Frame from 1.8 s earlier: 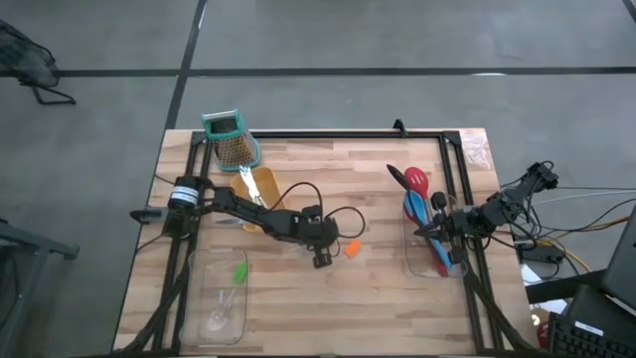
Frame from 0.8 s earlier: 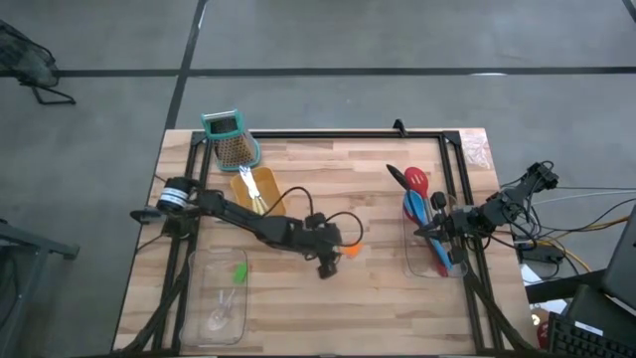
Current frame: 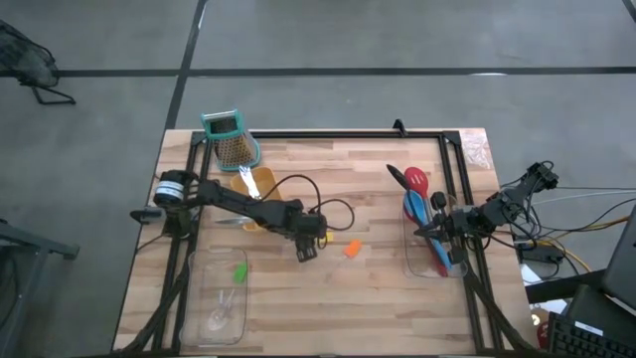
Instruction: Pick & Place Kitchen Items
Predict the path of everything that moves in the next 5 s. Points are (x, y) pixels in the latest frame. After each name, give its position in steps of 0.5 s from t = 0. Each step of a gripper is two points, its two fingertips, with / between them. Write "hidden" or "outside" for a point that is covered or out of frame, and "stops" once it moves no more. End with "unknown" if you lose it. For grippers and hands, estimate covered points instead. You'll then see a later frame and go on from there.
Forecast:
yellow silicone spatula: (310, 244) (310, 244) (311, 242) (313, 249) (314, 253) (315, 252) (317, 253) (317, 255) (311, 271) (279, 288) (221, 281)
robot's left gripper: (308, 228)/(311, 239) (308, 232)/(311, 243) (309, 235)/(310, 238) (315, 251)/(315, 251) (316, 249)/(317, 254) (314, 244)/(317, 256) (311, 246)/(313, 253) (313, 253)/(313, 254) (307, 266)/(308, 267) (274, 285)/(274, 287) (222, 278)/(223, 280)

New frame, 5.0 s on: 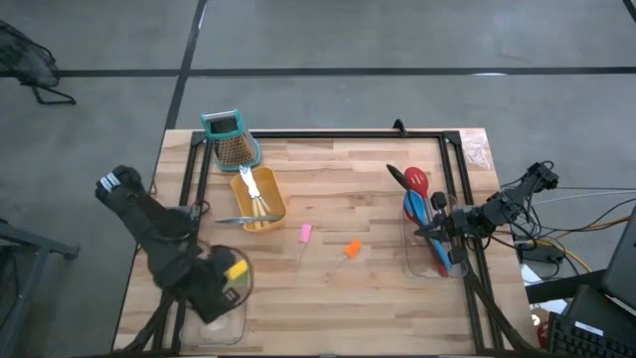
robot's left gripper: (222, 278)/(223, 280) (211, 283)/(213, 284) (214, 281)/(217, 284) (233, 278)/(237, 283) (298, 266)/(300, 273) (339, 237)/(346, 251) (351, 232)/(358, 245) (356, 234)/(362, 248) (351, 240)/(356, 249) (353, 250)/(353, 251) (349, 255)/(349, 256)

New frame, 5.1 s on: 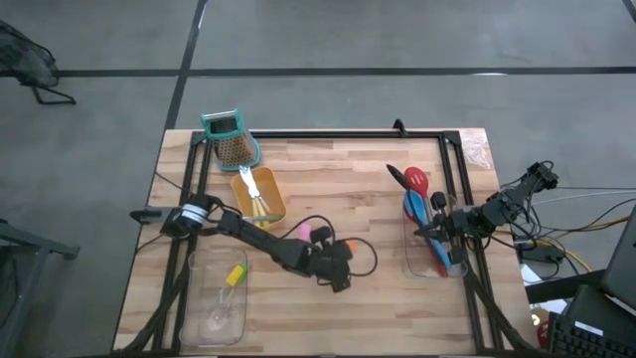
orange silicone brush: (338, 261) (337, 259) (331, 256) (312, 268) (293, 280) (250, 290) hidden hidden hidden hidden hidden
robot's left gripper: (347, 253)/(348, 255) (342, 241)/(348, 255) (338, 238)/(344, 251) (340, 249)/(340, 251) (324, 264)/(324, 266) (262, 290)/(263, 292) (227, 278)/(229, 280) (229, 281)/(230, 283) (232, 279)/(235, 282) (237, 273)/(243, 280) (268, 256)/(274, 263)

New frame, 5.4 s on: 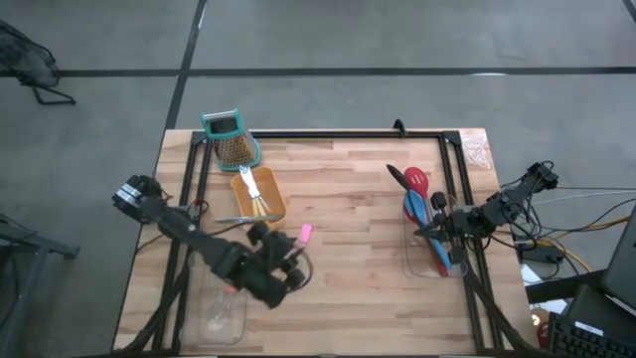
pink silicone spatula: (302, 245) hidden hidden hidden hidden hidden hidden hidden hidden (298, 260) (297, 257)
yellow tray with cutlery: (257, 199) (257, 199) (257, 199) (257, 199) (258, 198) (262, 200) (268, 207) stops
robot's left gripper: (295, 238)/(302, 247) (305, 221)/(316, 231) (304, 225)/(315, 233) (302, 225)/(313, 232) (300, 226)/(311, 233) (298, 232)/(309, 239) (309, 242)/(319, 251) (303, 251)/(312, 262) (301, 250)/(309, 259) (312, 266)/(318, 276) (313, 251)/(320, 261)

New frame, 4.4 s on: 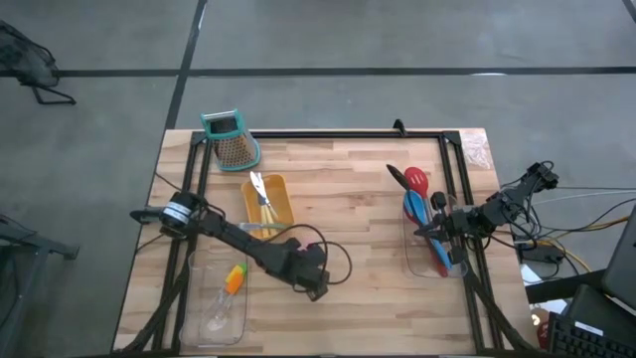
robot's left gripper: (312, 265)/(318, 275) (313, 256)/(319, 266) (311, 239)/(317, 249) (308, 247)/(313, 255) (312, 257)/(313, 258) (315, 274)/(315, 276) (305, 302)/(306, 304) (261, 280)/(262, 282) (235, 277)/(238, 278) (227, 272)/(231, 274) (233, 261)/(243, 269)

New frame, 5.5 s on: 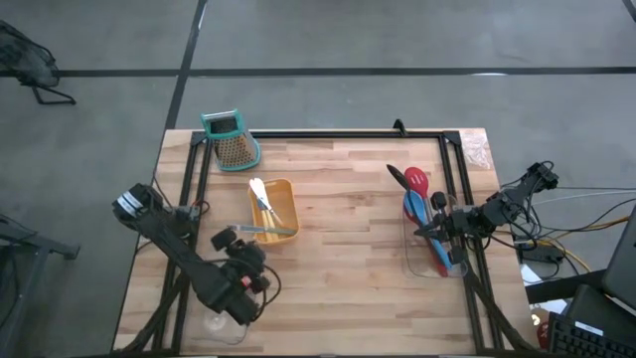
robot's left gripper: (253, 243)/(260, 253) (288, 245)/(289, 246) (306, 242)/(306, 242) (263, 214)/(263, 215) (246, 223)/(246, 224) (246, 228)/(245, 230) stops

